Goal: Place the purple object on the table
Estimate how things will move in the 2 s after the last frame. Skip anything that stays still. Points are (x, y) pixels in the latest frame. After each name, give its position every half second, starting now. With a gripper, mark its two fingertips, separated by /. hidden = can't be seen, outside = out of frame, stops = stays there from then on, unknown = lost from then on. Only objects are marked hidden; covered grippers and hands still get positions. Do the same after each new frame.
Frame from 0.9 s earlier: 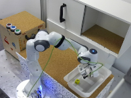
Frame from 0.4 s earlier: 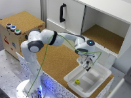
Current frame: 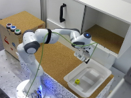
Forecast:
small purple cube: hidden (73, 58) (67, 60) (66, 61) (65, 61)
gripper: (84, 55)/(81, 53) (75, 56)/(73, 54) (70, 58)/(68, 57) (69, 58)/(67, 56) (70, 53)/(64, 49)

